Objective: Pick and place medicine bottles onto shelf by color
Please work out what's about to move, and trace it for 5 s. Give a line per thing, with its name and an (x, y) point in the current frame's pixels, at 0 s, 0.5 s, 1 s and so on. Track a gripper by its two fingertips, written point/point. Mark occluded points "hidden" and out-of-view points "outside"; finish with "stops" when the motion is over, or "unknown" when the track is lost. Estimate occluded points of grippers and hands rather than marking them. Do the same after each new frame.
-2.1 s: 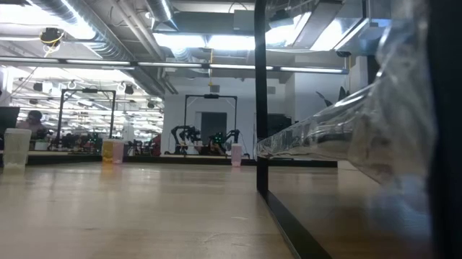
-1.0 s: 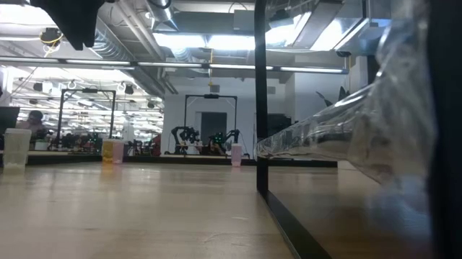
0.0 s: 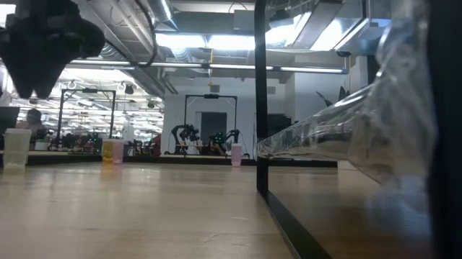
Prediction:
pale green medicine bottle: (17, 148) (17, 148) (17, 148) (17, 148) (18, 149) (22, 149) (32, 143) (110, 109) (206, 68) (256, 78) (261, 130)
robot's left gripper: (24, 98)/(40, 99) (18, 102)/(35, 104) (0, 116)/(17, 121) outside/(15, 132) (3, 140)/(18, 145) (17, 142)/(28, 146) (22, 140)/(31, 142) (103, 85)/(109, 82) (204, 49)/(208, 44) (262, 76)/(266, 73) (262, 130)/(266, 129)

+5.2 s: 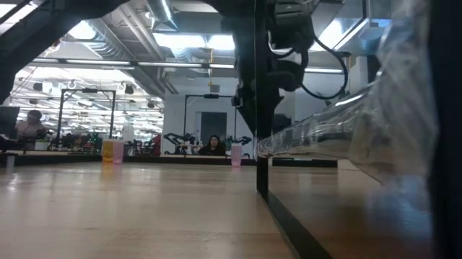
robot's left gripper: (261, 141)/(265, 141) (260, 151)/(263, 152) (262, 151)/(265, 153) (262, 154)/(266, 156) (262, 139)/(265, 141) (254, 94)/(257, 91) (210, 34)/(211, 27) outside outside stops
robot's right gripper: outside outside outside outside outside outside (347, 1)/(336, 17) (284, 57)/(278, 63) (269, 102)/(268, 103) (271, 103)/(266, 108) (269, 110)/(262, 114)

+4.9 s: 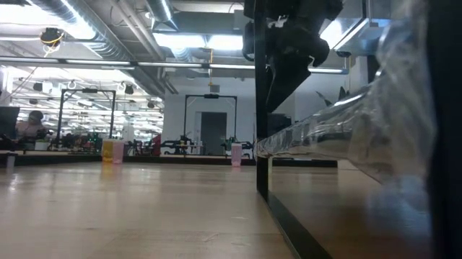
pale green medicine bottle: (263, 153) (263, 153) (263, 153) (263, 153) (263, 153) (281, 132) (325, 78) hidden hidden hidden hidden
robot's right gripper: (268, 105)/(263, 110) (261, 111)/(256, 115) (263, 127)/(259, 129) (264, 142)/(259, 142) (265, 149)/(260, 149) (266, 140)/(263, 141) (308, 66)/(302, 73) (414, 19)/(402, 32) outside outside outside

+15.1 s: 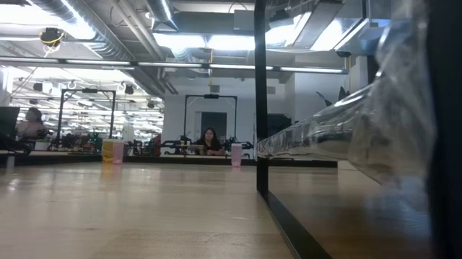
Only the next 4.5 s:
orange medicine bottle: hidden hidden hidden (26, 18) (131, 53) (199, 81) (223, 122) (242, 146) (246, 151) (247, 152)
robot's left gripper: outside outside outside (18, 2)/outside (145, 53)/(137, 49) (198, 77)/(197, 74) (223, 116)/(222, 116) (244, 141)/(243, 143) (248, 143)/(247, 145) (248, 143)/(247, 145)

